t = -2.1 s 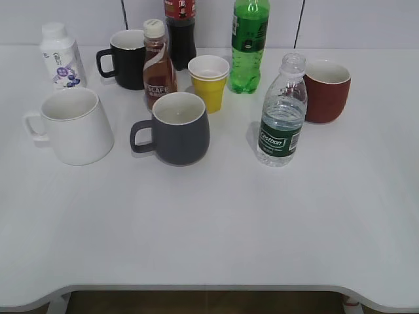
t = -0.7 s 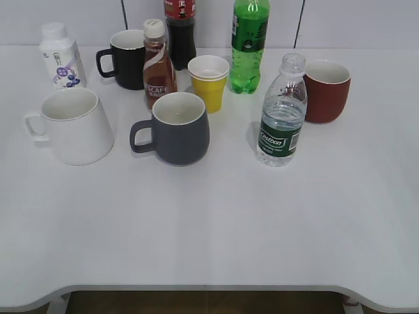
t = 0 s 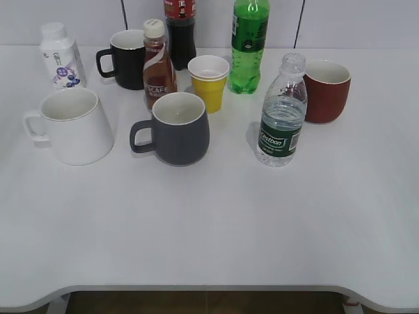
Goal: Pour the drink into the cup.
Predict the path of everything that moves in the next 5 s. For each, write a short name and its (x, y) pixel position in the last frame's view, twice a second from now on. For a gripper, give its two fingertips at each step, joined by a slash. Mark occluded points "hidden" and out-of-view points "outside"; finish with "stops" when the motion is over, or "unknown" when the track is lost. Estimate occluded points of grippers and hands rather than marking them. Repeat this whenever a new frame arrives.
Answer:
white mug: (74, 126) (74, 126) (74, 126) (74, 126) (71, 119) (68, 110) (69, 104) (82, 112) (95, 120) (128, 131) (154, 139)
clear water bottle with dark green label: (282, 115) (282, 115) (282, 115) (282, 115) (282, 115) (282, 115) (282, 114) (280, 111) (279, 108) (249, 75) (221, 56)
robot's left gripper: outside outside (0, 120)/(21, 122) (6, 132)/(28, 135) (22, 118)/(38, 120) (35, 110)/(38, 111) (19, 72)/(22, 73) (49, 76)/(52, 77) (55, 86)/(58, 88) (97, 103)/(100, 105) (116, 99)/(119, 101)
robot's right gripper: outside outside outside outside outside outside outside (329, 130)/(366, 120) (264, 129)/(293, 120) (239, 116)/(259, 95) (228, 77)/(235, 40)

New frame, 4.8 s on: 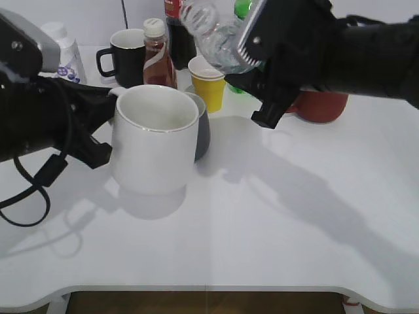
white mug: (155, 138) (155, 142) (161, 159) (163, 168) (163, 170) (142, 125) (111, 87) (83, 86) (91, 107) (97, 120) (97, 120)
clear water bottle with dark green label: (228, 48) (214, 64) (216, 70) (217, 75) (217, 76) (235, 47) (270, 38) (306, 69) (294, 91) (282, 105) (279, 105)
robot's left gripper: (116, 99)/(118, 101) (115, 102)/(117, 104) (124, 114)/(126, 116) (128, 122)/(131, 125) (128, 124)/(130, 126) (120, 99)/(123, 101) (50, 45)/(53, 46) (45, 75)/(48, 75) (60, 103)/(63, 104) (58, 101)/(64, 102) (53, 108)/(64, 110)
robot's right gripper: (233, 76)/(249, 45) (231, 79)/(231, 41) (234, 77)/(229, 40) (237, 76)/(226, 41) (238, 76)/(226, 41) (228, 77)/(237, 41) (258, 63)/(285, 51) (291, 89)/(315, 79) (275, 111)/(296, 102) (267, 121)/(287, 112) (263, 122)/(283, 113)

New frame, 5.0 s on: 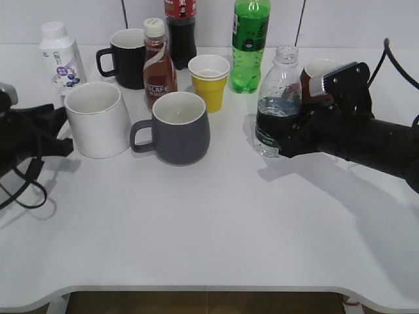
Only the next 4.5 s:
robot's left gripper: (53, 111)/(64, 113) (33, 127)/(46, 130) outside outside stops
robot's right gripper: (263, 122)/(283, 113) (258, 121)/(285, 109) (303, 36)/(344, 19) outside outside outside stops

